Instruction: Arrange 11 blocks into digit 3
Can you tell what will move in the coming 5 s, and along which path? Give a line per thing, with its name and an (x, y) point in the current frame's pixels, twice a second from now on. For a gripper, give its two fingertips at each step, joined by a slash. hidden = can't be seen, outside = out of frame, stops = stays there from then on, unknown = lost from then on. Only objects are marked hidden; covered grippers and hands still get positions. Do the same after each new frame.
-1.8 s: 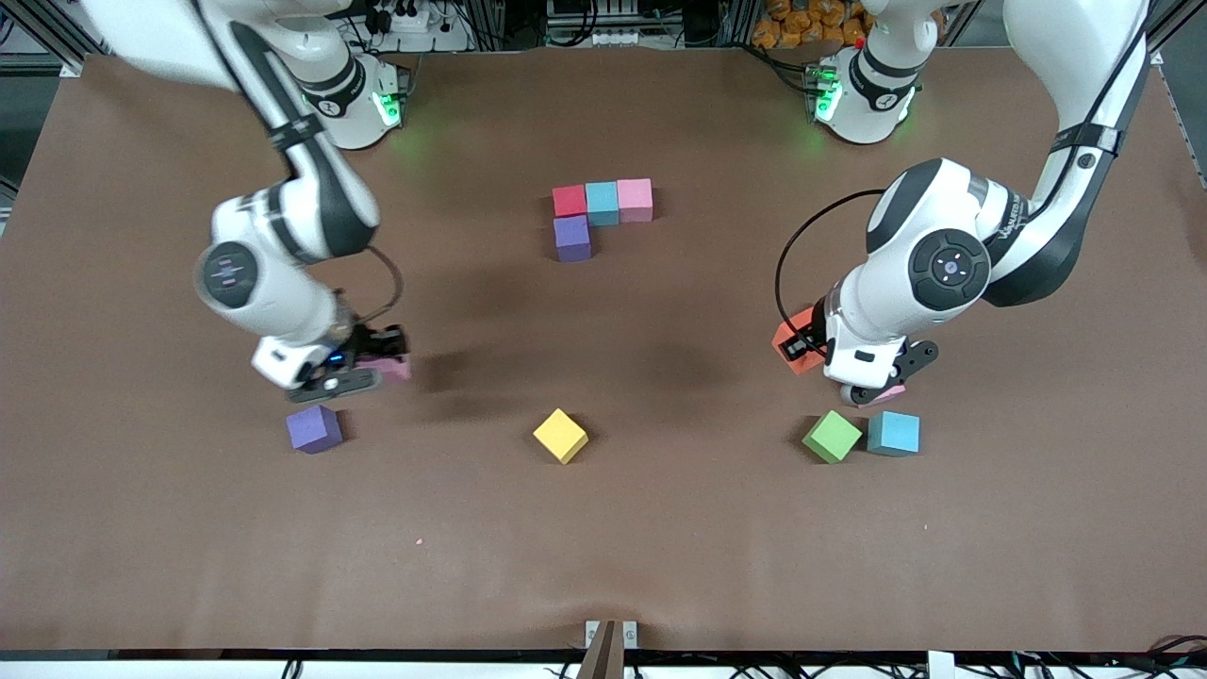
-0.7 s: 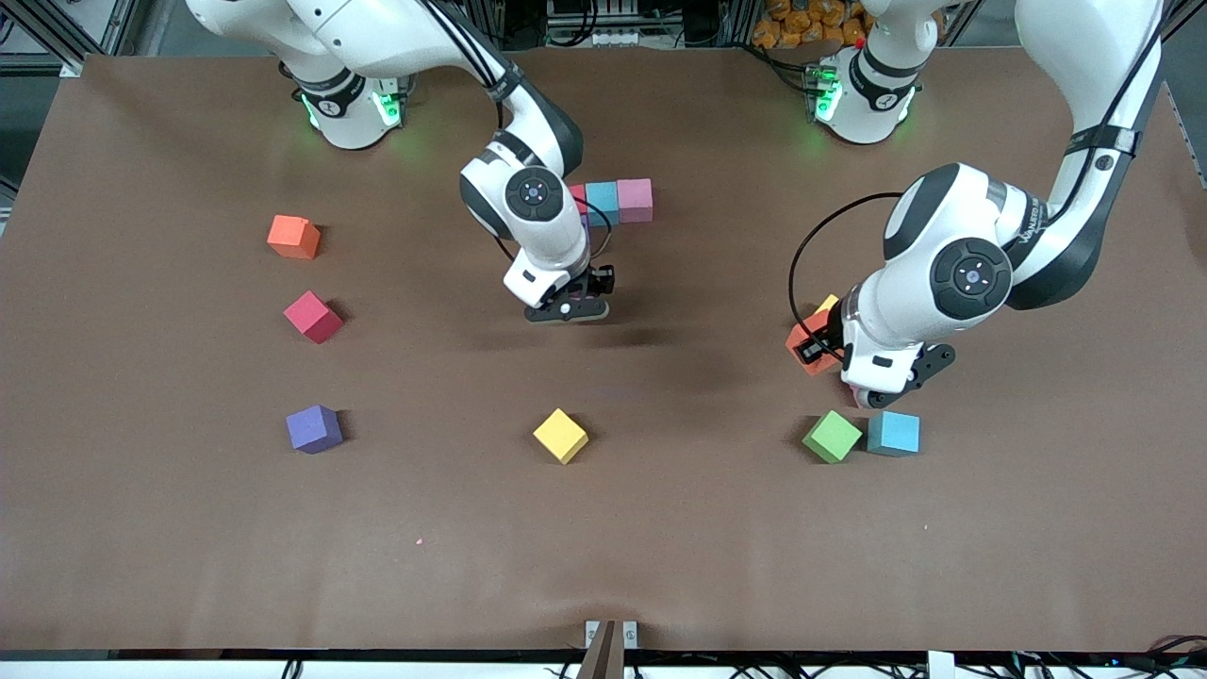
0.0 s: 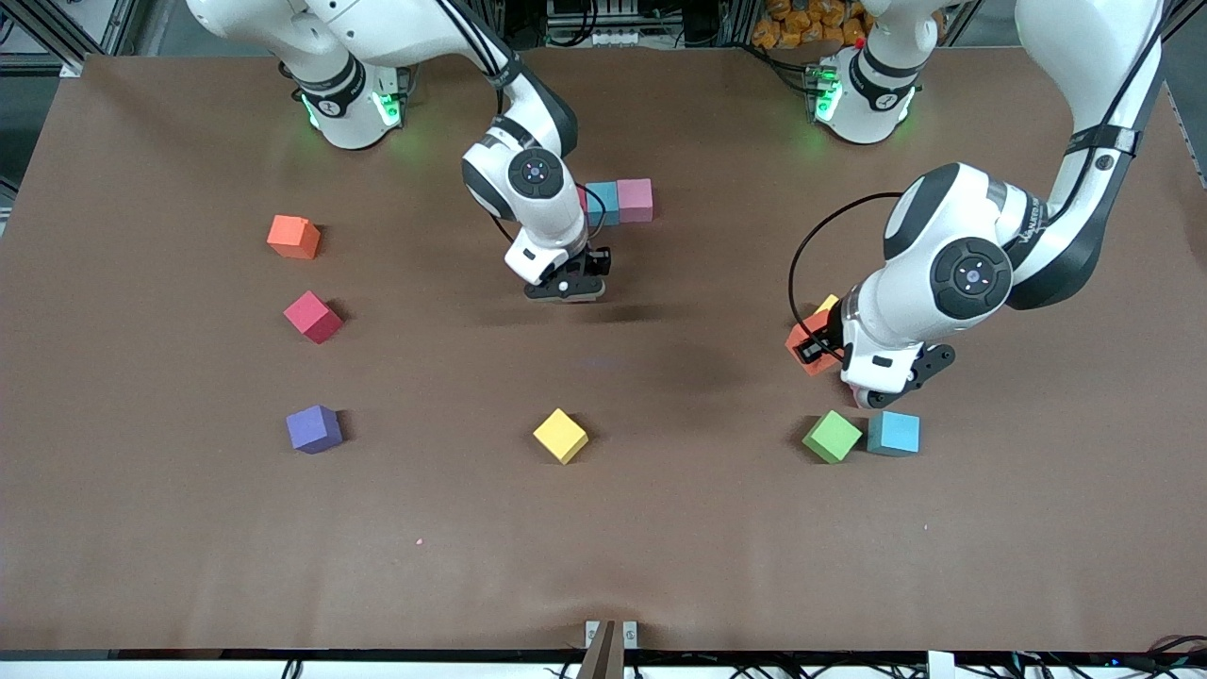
orange cube: (813, 343) (811, 341) (809, 341) (809, 341) (811, 336) (781, 325) (748, 313) (696, 291) (659, 270) (643, 264) (630, 266)
robot's left gripper: (805, 349)/(832, 331) (801, 348)/(829, 330) (800, 348)/(828, 330) (799, 347)/(827, 330) (802, 342)/(830, 325) (796, 340)/(824, 322) (740, 317)/(762, 293) (687, 299)/(699, 272) (654, 281)/(657, 254) (644, 274)/(640, 247) (631, 278)/(627, 251)
robot's right gripper: (562, 283)/(591, 280) (562, 275)/(590, 272) (560, 275)/(588, 272) (558, 274)/(589, 270) (553, 271)/(599, 270) (514, 333)/(564, 327) (501, 401)/(552, 378) (441, 450)/(493, 428) (311, 455)/(365, 440) (249, 448)/(303, 430) (274, 435)/(323, 416)

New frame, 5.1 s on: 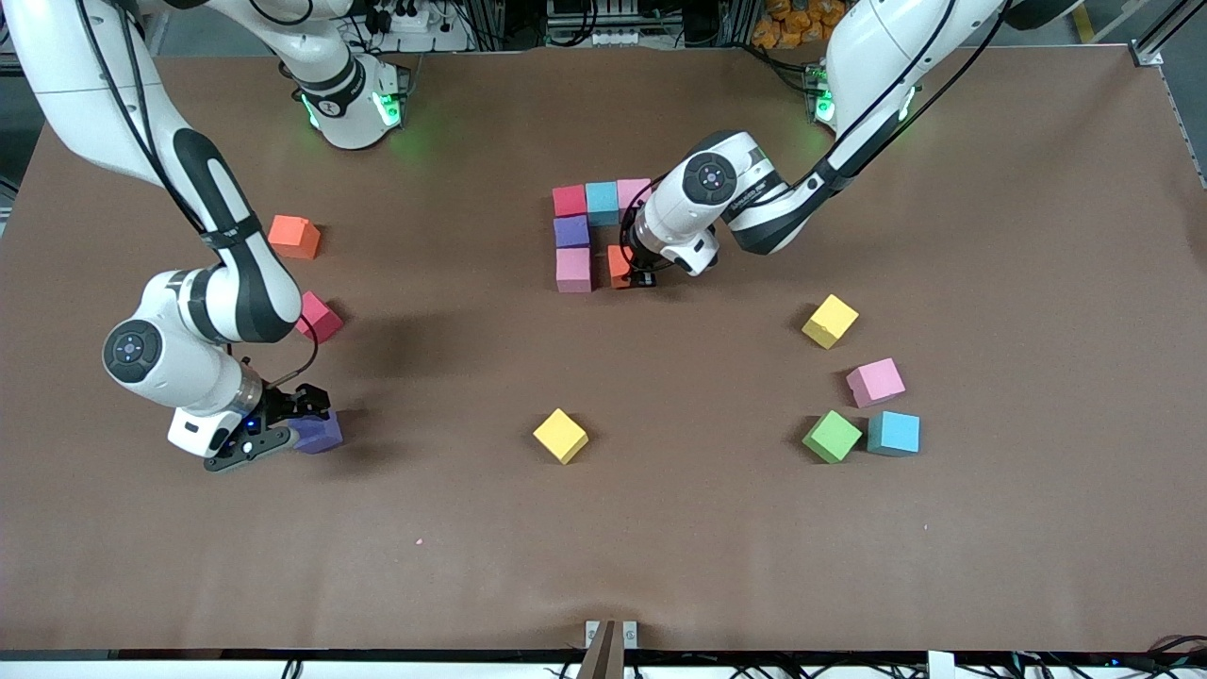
purple cube: (315, 428) (315, 428) (319, 431) (338, 428) (365, 424) (379, 417) (394, 410) (421, 404) (481, 368) (555, 325) (568, 316)
robot's left gripper: (626, 278)/(623, 251) (617, 280)/(613, 254) (613, 284)/(610, 257) (610, 280)/(607, 254) (608, 278)/(605, 252) (605, 278)/(602, 250) (605, 288)/(603, 243) (620, 283)/(626, 237) (689, 326)/(710, 281) (770, 345)/(798, 301) (817, 345)/(850, 304)
robot's right gripper: (273, 436)/(323, 416) (290, 436)/(336, 416) (297, 441)/(326, 426) (301, 435)/(331, 420) (348, 426)/(378, 412) (378, 412)/(408, 399) (379, 413)/(409, 399) (403, 408)/(434, 397) (462, 382)/(493, 373) (547, 327)/(576, 322) (561, 320)/(590, 317)

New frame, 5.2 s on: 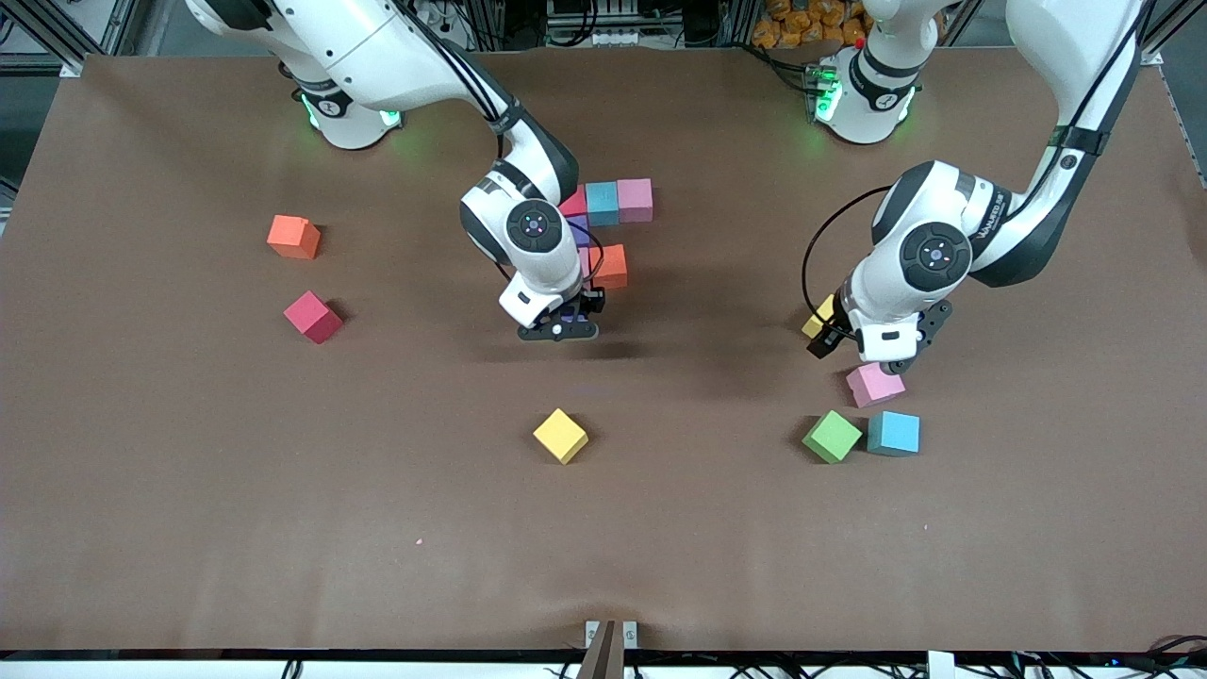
yellow cube: (830, 321) (830, 321) (829, 320) (828, 319) (828, 319) (828, 319) (816, 319) (785, 317) (726, 297) (698, 286) (672, 276)
robot's left gripper: (819, 344)/(850, 303) (830, 349)/(861, 309) (839, 351)/(868, 312) (830, 348)/(857, 310) (822, 342)/(850, 305) (815, 339)/(843, 302) (816, 336)/(835, 309) (775, 330)/(787, 304) (718, 306)/(726, 278) (674, 287)/(678, 259) (646, 278)/(647, 250)
robot's right gripper: (555, 317)/(584, 315) (555, 313)/(584, 314) (562, 307)/(589, 308) (562, 306)/(589, 306) (561, 306)/(589, 305) (548, 301)/(594, 301) (548, 310)/(598, 309) (426, 341)/(481, 334) (313, 332)/(366, 313) (270, 328)/(315, 301) (278, 332)/(319, 302)

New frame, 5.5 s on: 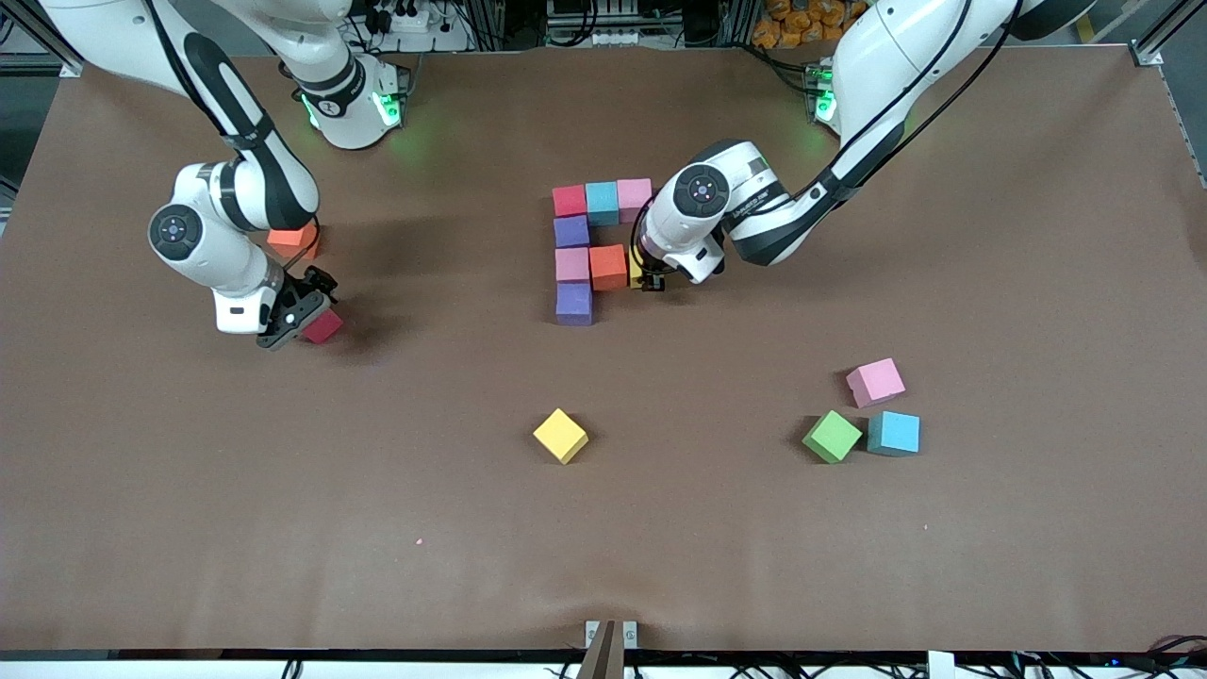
red cube: (317, 321) (344, 333) (371, 346) (435, 353) (510, 358) (541, 363) (555, 357) (565, 349) (575, 340) stops
robot's left gripper: (642, 280)/(640, 252) (638, 278)/(636, 250) (637, 281)/(634, 240) (636, 286)/(633, 240) (644, 295)/(646, 247) (705, 352)/(717, 300) (785, 393)/(818, 347) (837, 418)/(883, 387) (827, 447)/(867, 411) (823, 456)/(856, 416) (821, 460)/(854, 421)
robot's right gripper: (292, 332)/(330, 301) (307, 334)/(330, 314) (347, 357)/(374, 338) (428, 360)/(459, 345) (497, 360)/(529, 352) (524, 377)/(557, 373) (530, 373)/(562, 370) (549, 356)/(580, 353) (562, 345)/(593, 342) stops

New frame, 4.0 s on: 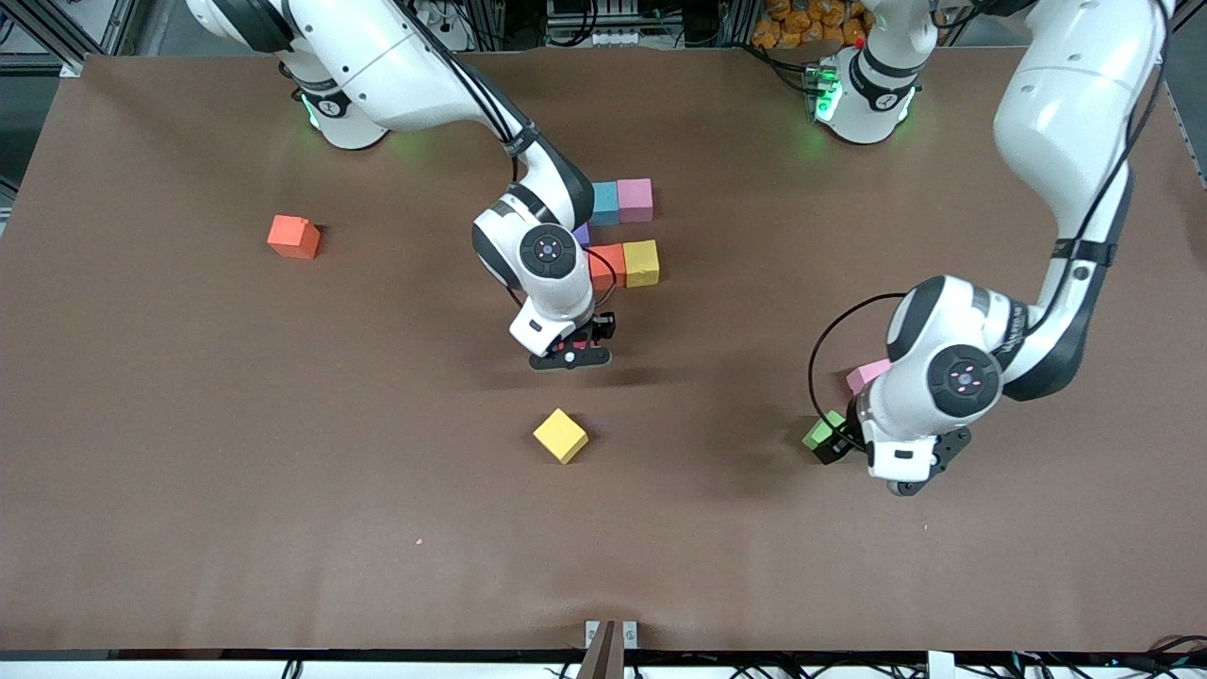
green cube: (832, 436) (832, 436) (832, 436) (832, 436) (829, 438) (810, 438) (761, 421) (702, 389) (643, 356) (622, 343) (610, 336)
robot's left gripper: (827, 448)/(866, 411) (823, 456)/(857, 416) (821, 461)/(854, 421) (818, 461)/(850, 422) (818, 458)/(846, 425) (810, 455)/(827, 428) (760, 440)/(772, 410) (679, 396)/(687, 365) (641, 367)/(643, 336) (624, 360)/(621, 329) (610, 352)/(608, 322)
robot's right gripper: (562, 345)/(593, 342) (563, 338)/(594, 336) (561, 339)/(591, 338) (561, 339)/(592, 338) (553, 341)/(602, 339) (473, 356)/(531, 359) (245, 345)/(313, 347) (60, 285)/(141, 280) (32, 261)/(110, 257) (37, 268)/(113, 264) (47, 273)/(121, 268)

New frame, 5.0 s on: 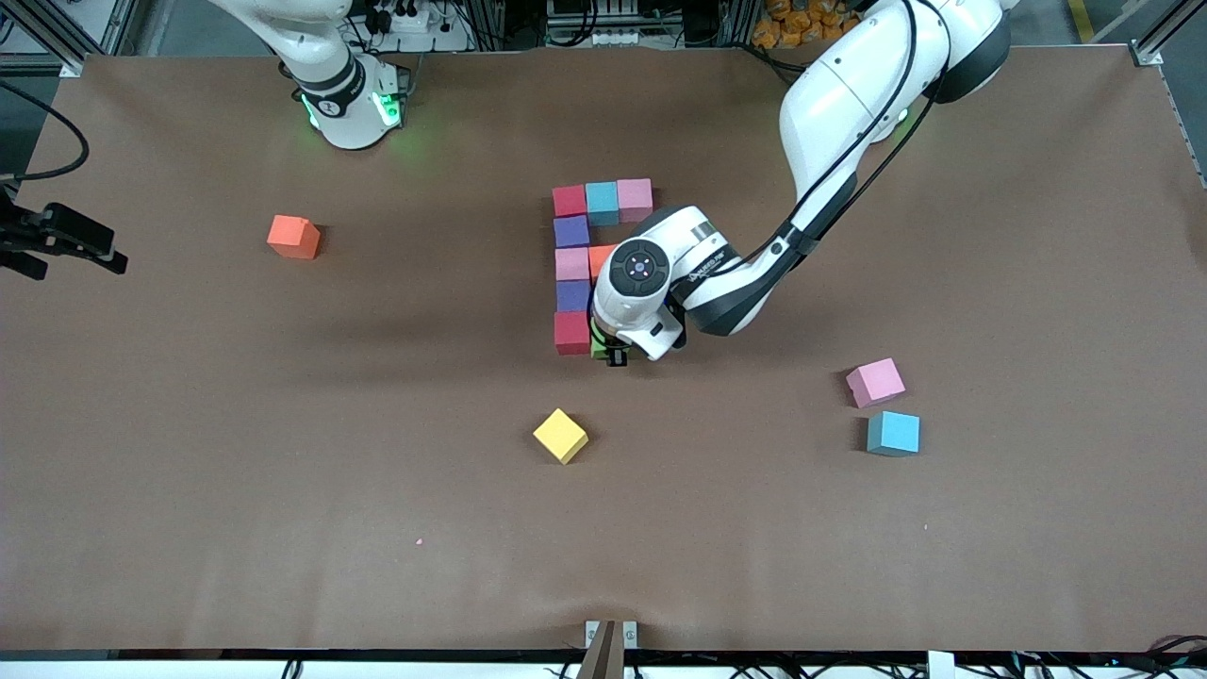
robot's left gripper: (610, 352)/(608, 322) (614, 350)/(612, 320) (611, 344)/(609, 314) (612, 344)/(610, 315) (611, 343)/(609, 314) (610, 344)/(609, 312) (605, 358)/(603, 310) (633, 373)/(635, 320) (705, 383)/(724, 329) (813, 391)/(852, 348) (865, 389)/(913, 359)
robot's right gripper: (49, 273)/(123, 268) (75, 280)/(149, 272) (78, 280)/(151, 271) (87, 267)/(161, 257) (128, 263)/(204, 251) (130, 263)/(206, 254) (127, 263)/(202, 254) (120, 263)/(195, 256) (125, 268)/(199, 261) stops

